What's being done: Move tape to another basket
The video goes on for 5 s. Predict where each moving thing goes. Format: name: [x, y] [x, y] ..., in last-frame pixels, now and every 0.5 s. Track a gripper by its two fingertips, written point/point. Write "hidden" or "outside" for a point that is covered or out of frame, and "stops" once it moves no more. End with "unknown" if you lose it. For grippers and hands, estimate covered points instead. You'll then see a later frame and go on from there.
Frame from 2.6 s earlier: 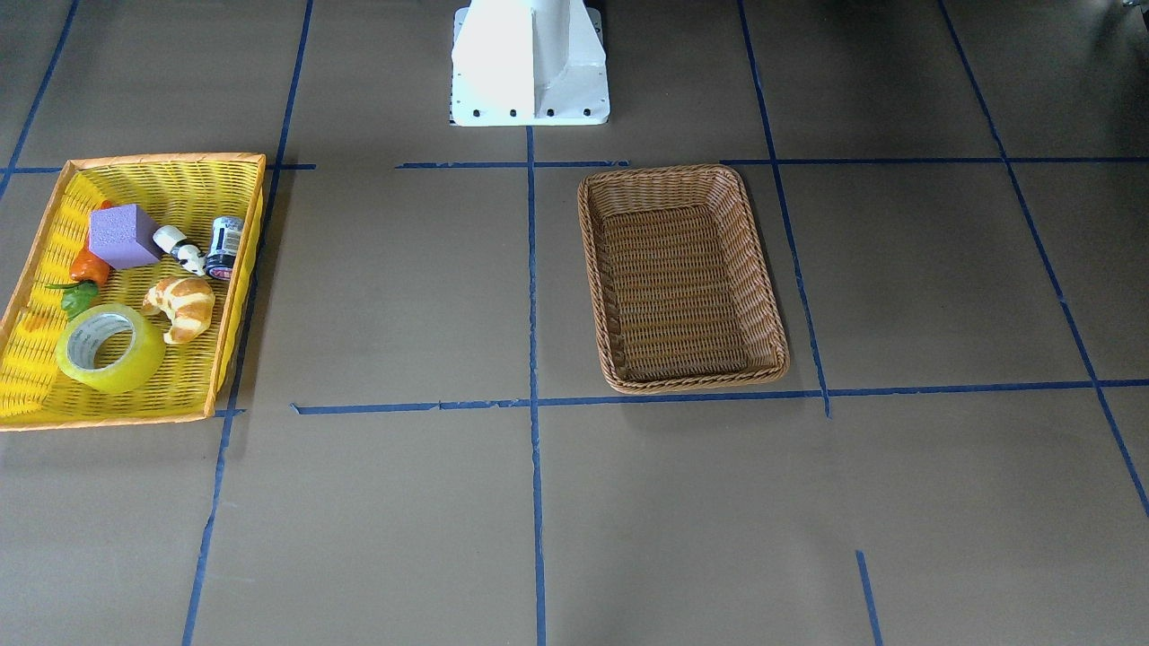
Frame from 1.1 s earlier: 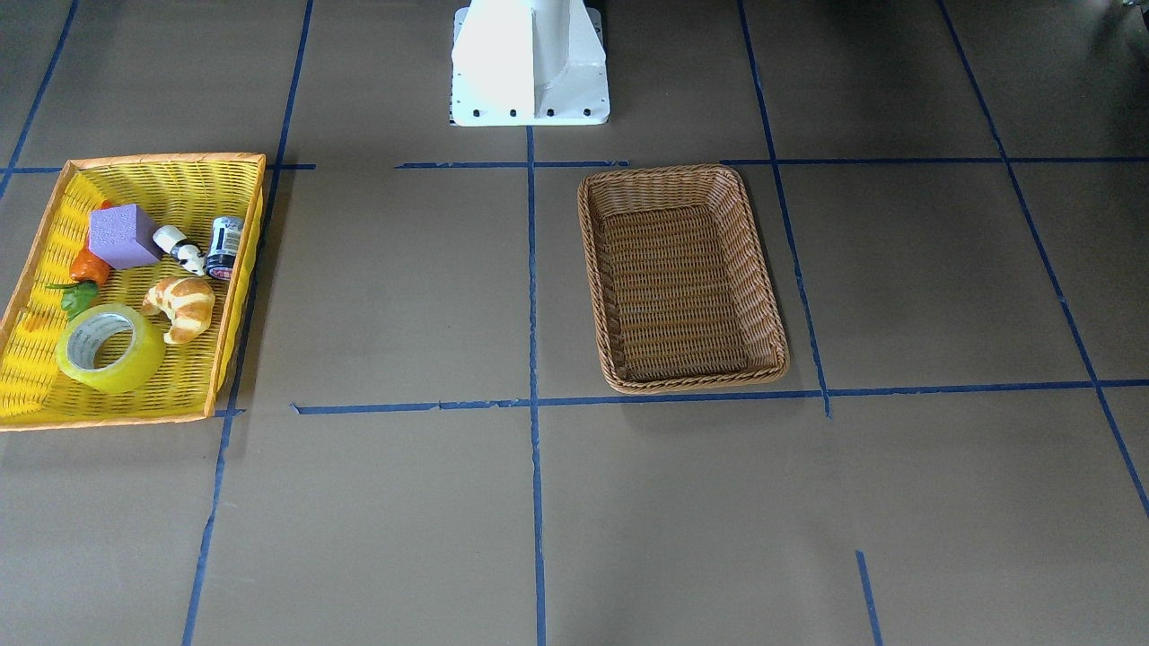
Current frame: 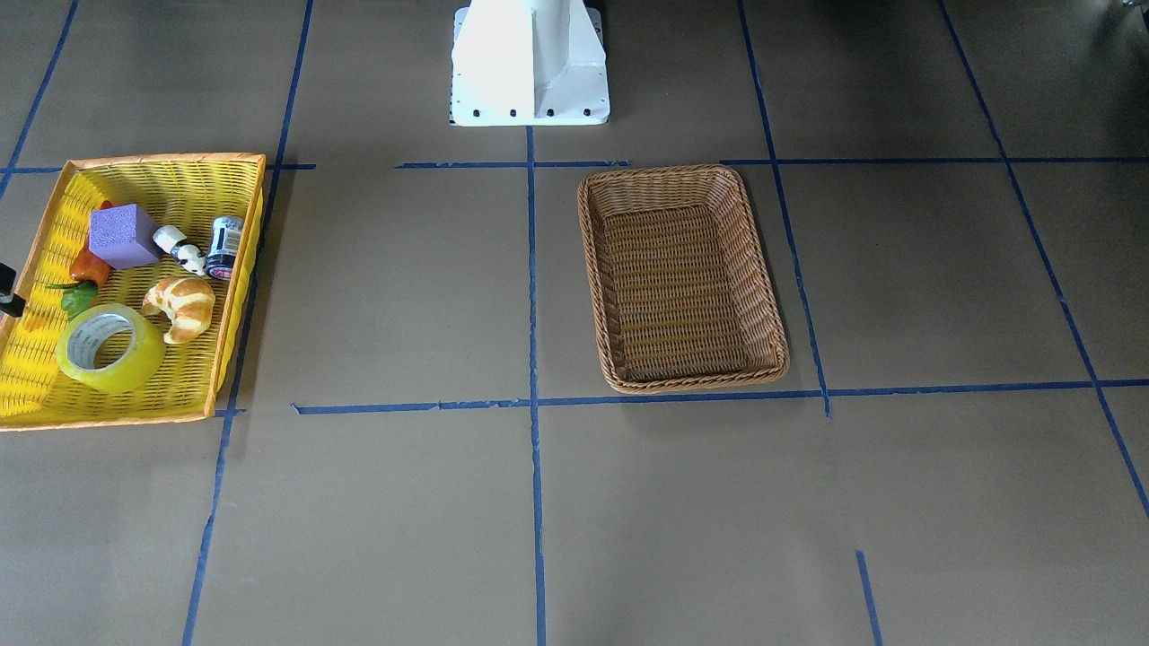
yellow tape roll: [109, 348] [109, 348] [109, 348] [109, 348] [109, 348] [100, 341] [94, 333] [150, 313] [226, 273] [315, 223] [402, 170]
robot's left gripper: outside outside outside outside outside outside outside outside [1112, 267]/[1052, 256] [904, 266]/[860, 258] [782, 220]/[751, 207]
robot's right gripper: outside [58, 346]/outside [92, 353]/[21, 358] [98, 353]/[28, 357] [98, 351]/[30, 354] [77, 350]/[57, 350] [52, 341]/[37, 341] [96, 319]/[82, 320] [236, 287]/[224, 288] [329, 245]/[320, 248] [387, 183]/[379, 190]

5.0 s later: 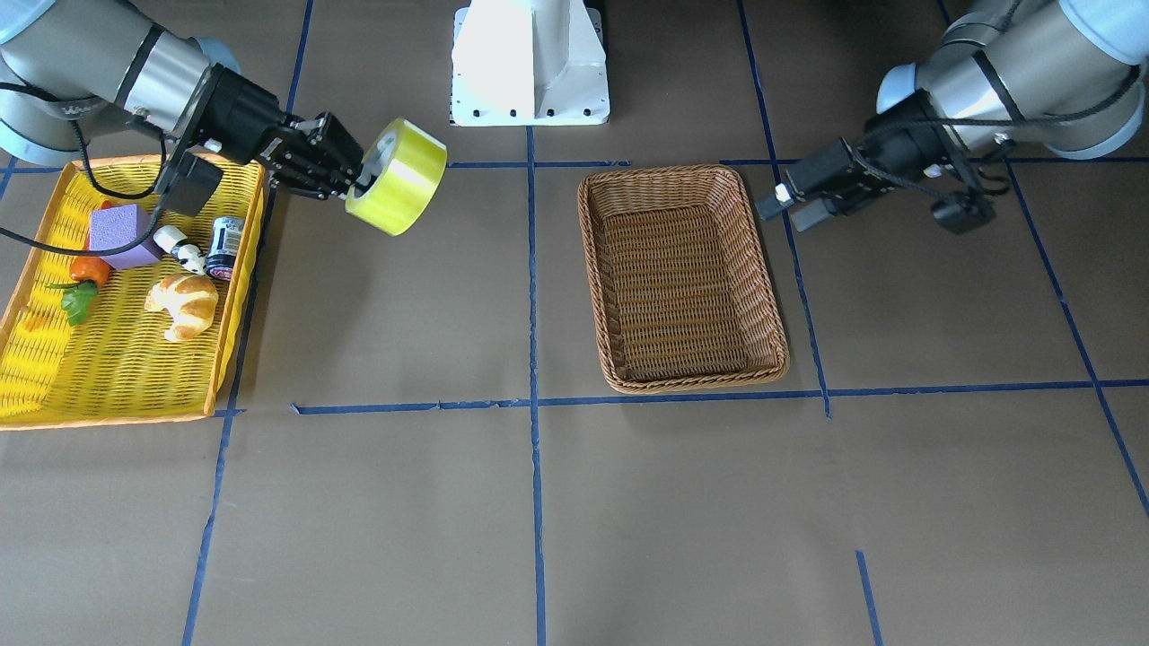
yellow tape roll: [397, 176] [466, 95] [501, 61] [529, 35] [558, 9] [570, 2] [575, 3] [588, 14] [604, 28] [620, 42] [642, 115]
robot's left gripper: [789, 224]/[756, 213] [710, 158]/[696, 134] [650, 70]/[651, 35] [606, 29]/outside [574, 2]/outside outside outside outside outside [600, 21]/[600, 21] [612, 117]/[612, 117]
robot's right gripper: [382, 189]/[374, 195] [456, 114]/[450, 123] [511, 51]/[506, 61] [535, 17]/[531, 28] [549, 1]/[545, 11] outside/[558, 2] outside/[558, 11] outside/[542, 26] outside/[534, 28] [491, 11]/[464, 65] [357, 120]/[319, 161]

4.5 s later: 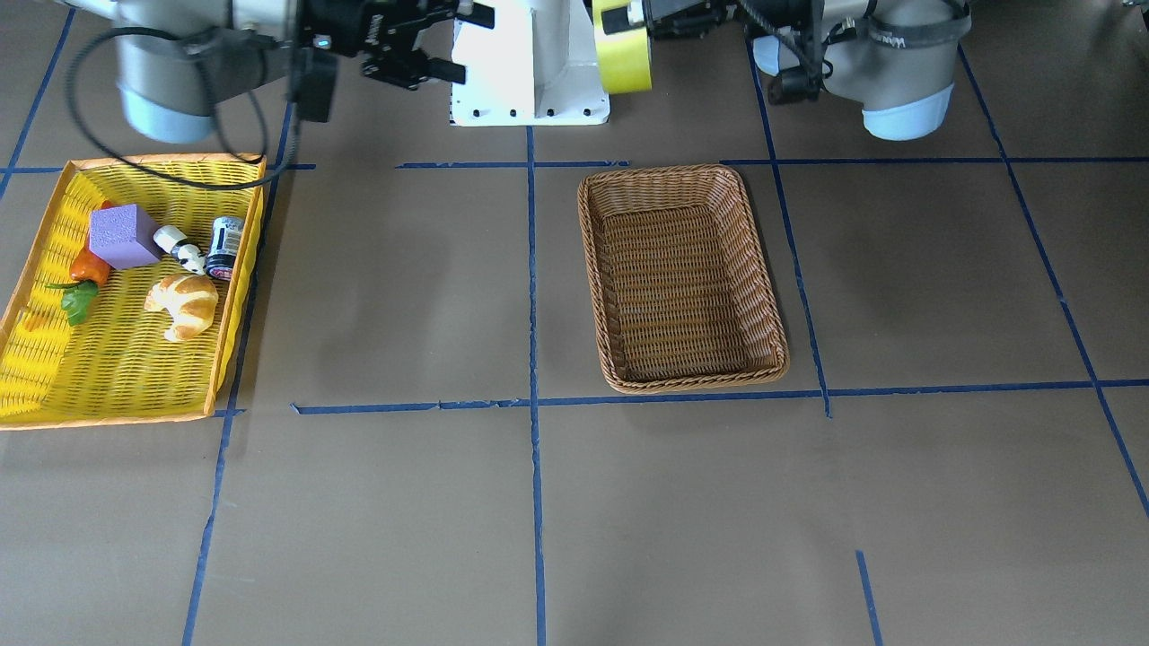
yellow tape roll: [621, 43] [643, 121] [667, 179] [687, 229] [680, 247] [674, 265] stops
robot's left gripper: [602, 30]/[602, 30] [613, 122]/[613, 122] [629, 179]/[629, 178] [655, 231]/[654, 231] [654, 256]/[654, 256] [653, 265]/[635, 264] [728, 261]/[665, 252] [860, 266]/[793, 253] [1014, 274]/[947, 263] [1146, 290]/[1077, 278] outside
robot's right gripper: [482, 17]/[454, 70] [346, 131]/[308, 170] [213, 241]/[155, 269] [81, 284]/[4, 309] outside outside outside outside outside outside outside

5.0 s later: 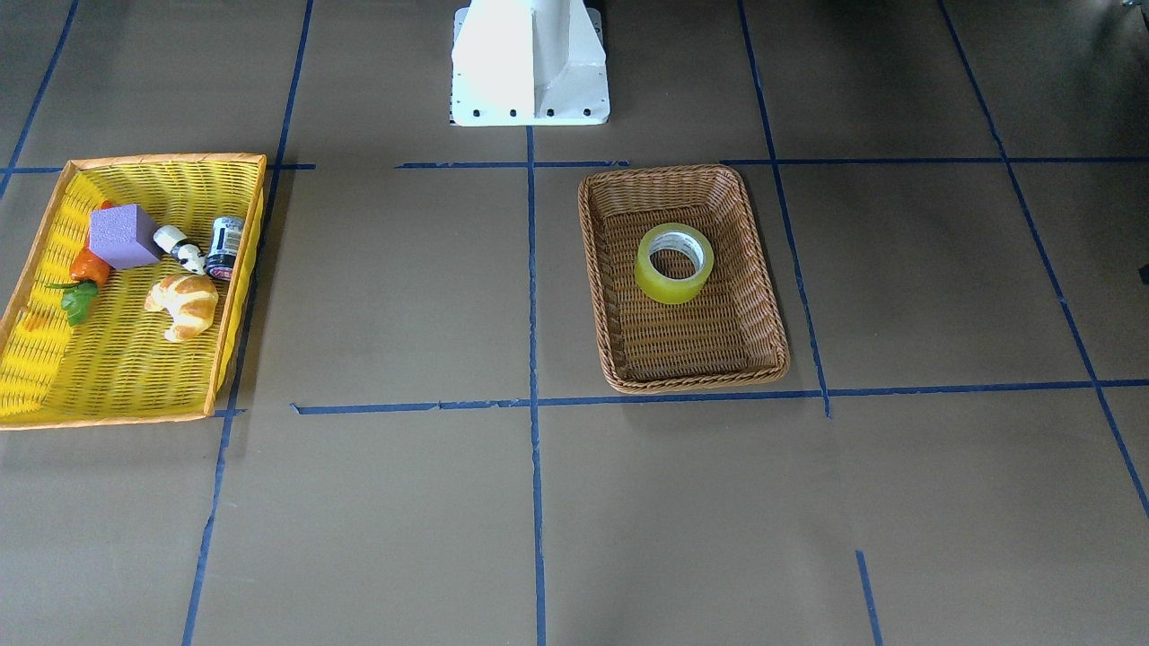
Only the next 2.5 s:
robot's left gripper: outside/[1145, 280] outside outside stops

